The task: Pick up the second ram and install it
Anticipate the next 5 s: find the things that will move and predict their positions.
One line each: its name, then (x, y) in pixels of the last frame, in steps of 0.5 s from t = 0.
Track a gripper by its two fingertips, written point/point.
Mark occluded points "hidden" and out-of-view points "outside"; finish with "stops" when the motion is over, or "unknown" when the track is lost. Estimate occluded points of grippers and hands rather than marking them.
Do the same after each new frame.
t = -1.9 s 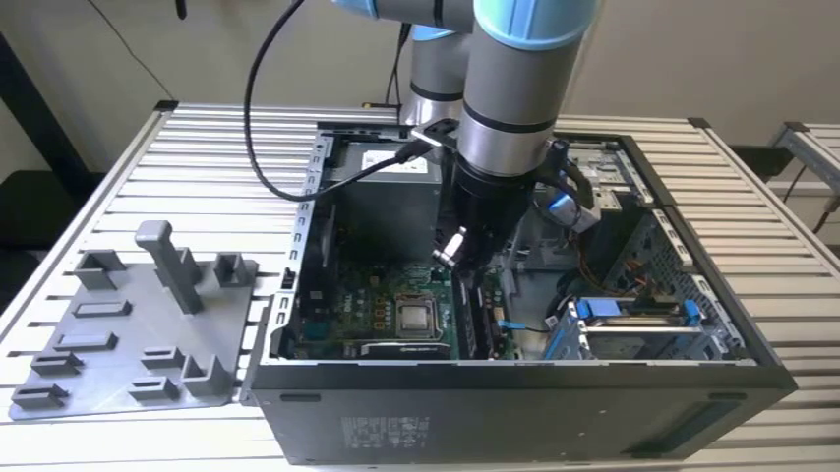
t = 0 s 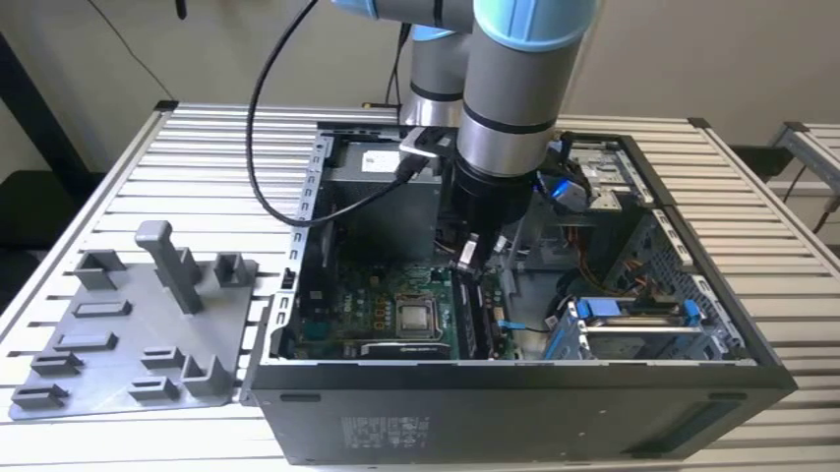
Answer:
gripper: (471, 281)/(471, 281) (471, 281)/(471, 281) (471, 281)/(471, 281) (471, 281)/(471, 282) (470, 282)/(471, 282) (470, 282)/(470, 283) (470, 285)/(470, 285) (470, 294)/(470, 294) (469, 299)/(469, 299) stops

